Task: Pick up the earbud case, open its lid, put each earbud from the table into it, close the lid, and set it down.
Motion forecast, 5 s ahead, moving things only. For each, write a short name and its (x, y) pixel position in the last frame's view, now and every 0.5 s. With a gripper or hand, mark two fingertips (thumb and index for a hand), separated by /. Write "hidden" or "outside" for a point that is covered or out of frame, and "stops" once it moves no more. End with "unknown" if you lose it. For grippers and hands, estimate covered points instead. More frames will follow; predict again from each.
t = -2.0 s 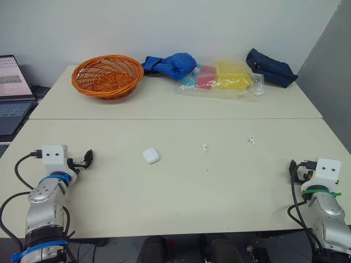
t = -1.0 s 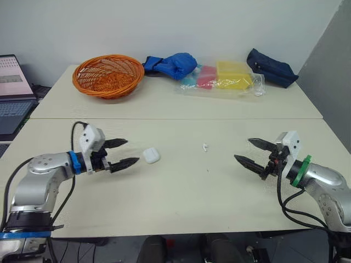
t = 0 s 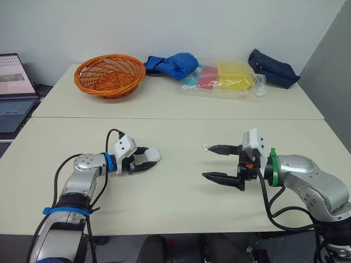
white earbud case: (152, 155) (167, 124) (196, 123) (196, 123) (196, 122) (212, 121) (196, 130) stops
left gripper: (150, 148)/(157, 162) (166, 115)/(171, 134) (199, 112)/(196, 134) (198, 111)/(196, 133) (198, 111)/(196, 133) (194, 101)/(190, 131) (197, 119)/(194, 139) (199, 122)/(195, 140) (196, 126)/(195, 137) (196, 123)/(196, 134) (194, 128)/(196, 137)
right gripper: (202, 174)/(208, 149) (203, 155)/(212, 136) (190, 136)/(199, 124) (188, 130)/(197, 122) (191, 129)/(199, 123) (208, 128)/(213, 121) (194, 137)/(199, 128) (194, 139)/(198, 129) (194, 139)/(198, 129) (195, 139)/(201, 125) (197, 135)/(206, 112)
human hand: outside outside outside (29, 112)/(35, 111) (30, 113)/(36, 110) (29, 113)/(33, 110) (14, 107)/(25, 104) (15, 101)/(25, 100) outside outside outside

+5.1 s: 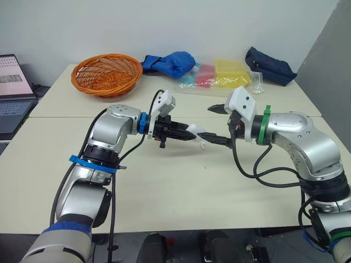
white earbud case: (196, 133) (193, 129) (184, 124) (170, 116) (155, 108) (152, 110) (150, 111) (148, 113) (152, 115) (155, 117) (157, 121)
white earbud: (202, 145) (202, 145) (202, 145) (202, 145) (202, 145) (201, 145) (199, 146) (204, 148) (231, 162) (258, 175) (283, 185)
left gripper: (194, 129)/(196, 138) (191, 125)/(194, 134) (182, 120)/(185, 128) (167, 114)/(173, 120) (153, 108)/(160, 112) (151, 110)/(158, 114) (148, 112)/(156, 116) (147, 114)/(155, 118) (150, 117)/(158, 121) (153, 120)/(162, 124) (156, 123)/(164, 128)
right gripper: (197, 134)/(207, 109) (196, 132)/(207, 108) (195, 134)/(207, 115) (195, 139)/(208, 128) (195, 145)/(209, 140) (194, 145)/(206, 142) (193, 146)/(203, 143) (198, 150)/(205, 147) (227, 164)/(231, 160) (256, 178)/(256, 172) (282, 188)/(281, 182)

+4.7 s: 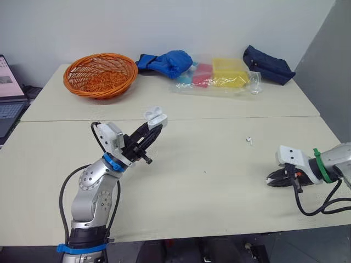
white earbud case: (156, 118) (158, 123) (158, 126) (159, 127) (160, 129) (161, 129) (160, 127) (167, 118) (172, 113) (174, 111) (174, 111)
white earbud: (269, 180) (292, 187) (300, 186) (304, 187) (304, 187) (303, 186) (296, 184) (213, 105) (181, 91) (172, 97) (170, 103)
left gripper: (155, 121)/(163, 125) (156, 125)/(164, 129) (156, 127)/(164, 131) (158, 129)/(165, 133) (159, 130)/(167, 135) (159, 131)/(167, 135) (158, 129)/(166, 133) (165, 120)/(173, 124) (170, 114)/(178, 118) (173, 112)/(181, 116) (173, 112)/(181, 117)
right gripper: (267, 184)/(267, 178) (291, 191)/(290, 185) (297, 191)/(295, 181) (302, 194)/(300, 179) (302, 193)/(301, 182) (300, 191)/(301, 184) (295, 188)/(295, 181) (209, 107)/(214, 102) (176, 92)/(182, 87) (166, 98)/(173, 93) (165, 104)/(172, 99)

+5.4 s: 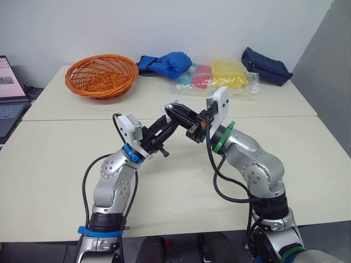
white earbud case: (174, 111) (175, 111) (175, 111) (174, 112) (173, 111) (174, 111) (172, 116) stops
white earbud: (169, 108) (171, 112) (171, 113) (171, 113) (171, 113) (171, 113) (170, 117) stops
white earbud: hidden hidden hidden (248, 139) hidden hidden (302, 178) (297, 180) (301, 181) stops
left gripper: (173, 113)/(181, 117) (173, 113)/(181, 117) (173, 113)/(181, 118) (172, 114)/(180, 118) (171, 114)/(179, 118) (172, 113)/(180, 118) (171, 118)/(179, 122) (171, 120)/(179, 124) stops
right gripper: (165, 108)/(171, 104) (162, 111)/(179, 100) (190, 123)/(207, 112) (225, 136)/(241, 128) (241, 142)/(250, 137) (247, 151)/(251, 146) (295, 180)/(293, 173) (295, 184)/(292, 178) (299, 185)/(297, 179) (300, 187)/(299, 176) (299, 187)/(299, 173)

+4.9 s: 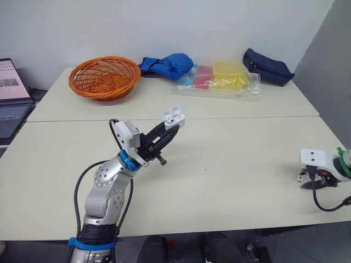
white earbud case: (174, 118) (174, 118) (173, 118) (172, 119) (176, 112) (180, 106) stops
white earbud: (171, 119) (171, 119) (170, 120) (169, 121) (173, 113) (177, 108) (177, 108) stops
white earbud: (301, 180) (299, 178) (298, 177) (297, 176) (223, 94) (203, 87) (190, 88) (188, 95) (186, 100) (187, 102) (188, 104)
left gripper: (172, 121)/(180, 125) (172, 121)/(180, 125) (171, 121)/(179, 125) (170, 122)/(178, 126) (174, 113)/(182, 118) (178, 109)/(186, 113) stops
right gripper: (301, 187)/(299, 174) (297, 184)/(296, 172) (295, 182)/(295, 173) (295, 180)/(295, 174) (219, 97)/(223, 90) (198, 89)/(204, 83) (184, 90)/(191, 83) (182, 96)/(189, 90) (182, 102)/(188, 96) (183, 103)/(189, 97) (190, 103)/(196, 95)

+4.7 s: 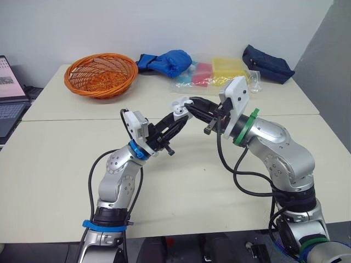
white earbud case: (182, 109) (181, 108) (182, 107) (186, 108) (190, 109) (191, 110) (192, 111) (191, 112) (189, 113) (188, 112) (184, 134)
white earbud: (179, 111) (178, 110) (179, 109) (183, 110) (186, 111) (187, 111) (188, 112) hidden hidden hidden hidden
white earbud: (188, 103) (187, 104) (188, 105) (192, 106) (196, 108) (196, 108) (197, 109) hidden hidden hidden hidden
left gripper: (180, 111)/(189, 116) (179, 110)/(187, 115) (180, 110)/(188, 114) (184, 111)/(192, 115) (187, 111)/(195, 116) (188, 112)/(196, 117) (188, 112)/(197, 117) (187, 112)/(195, 117) (186, 113)/(194, 118) (185, 111)/(193, 116) (182, 133)/(187, 136)
right gripper: (184, 104)/(190, 98) (196, 101)/(201, 93) (208, 104)/(214, 93) (201, 103)/(205, 95) (193, 100)/(195, 95) (193, 99)/(195, 95) (192, 99)/(195, 95) (191, 102)/(194, 98) (189, 105)/(193, 101) (201, 107)/(207, 98) (214, 141)/(220, 120)

